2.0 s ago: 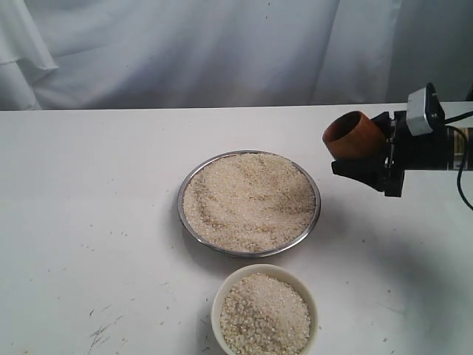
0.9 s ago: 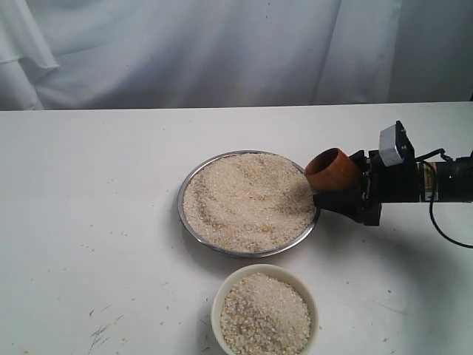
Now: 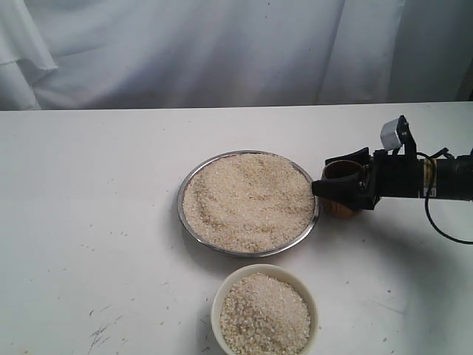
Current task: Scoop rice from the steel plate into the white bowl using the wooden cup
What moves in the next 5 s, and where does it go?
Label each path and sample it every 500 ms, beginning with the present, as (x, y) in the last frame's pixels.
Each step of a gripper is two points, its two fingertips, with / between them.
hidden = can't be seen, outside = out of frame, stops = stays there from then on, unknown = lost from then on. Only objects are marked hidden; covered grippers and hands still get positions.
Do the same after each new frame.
robot's right gripper: (313, 188)/(326, 166) (316, 189)/(329, 168) (331, 154)/(346, 134) (351, 61)/(354, 59) (388, 64)/(388, 64) (385, 61)/(385, 61) (389, 61)/(389, 61) outside outside stops

